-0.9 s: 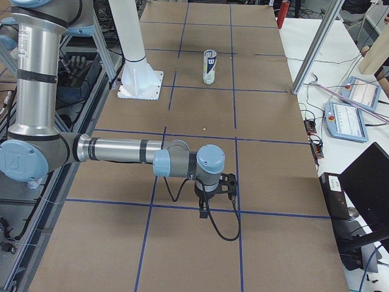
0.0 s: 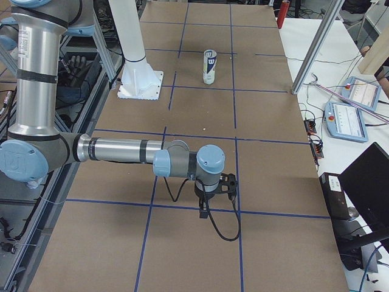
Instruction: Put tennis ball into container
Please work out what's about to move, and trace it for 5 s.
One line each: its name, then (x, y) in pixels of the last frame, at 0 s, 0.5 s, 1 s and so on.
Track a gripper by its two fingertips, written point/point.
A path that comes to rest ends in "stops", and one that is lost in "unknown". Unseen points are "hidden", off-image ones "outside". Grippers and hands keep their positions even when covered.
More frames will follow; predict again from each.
right gripper: outside outside outside (216, 51)/(216, 46) (214, 58)/(214, 53) (212, 61)/(212, 57) (212, 57)/(212, 54) (214, 49)/(215, 46) (216, 41)/(217, 38) (215, 39)/(216, 35) (213, 40)/(213, 35)

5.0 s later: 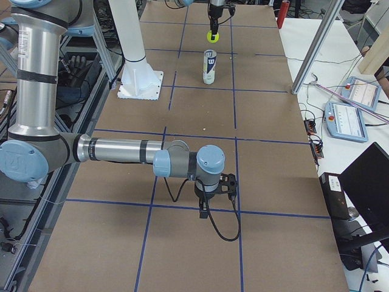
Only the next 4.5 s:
yellow tennis ball: (213, 37) (212, 44) (211, 51) (210, 55) stops
right gripper: (213, 40)/(213, 35) (213, 43)/(213, 39) (213, 47)/(213, 42) (215, 45)/(215, 40) (221, 36)/(221, 31) (225, 22)/(225, 18) (229, 6)/(229, 2) outside outside outside

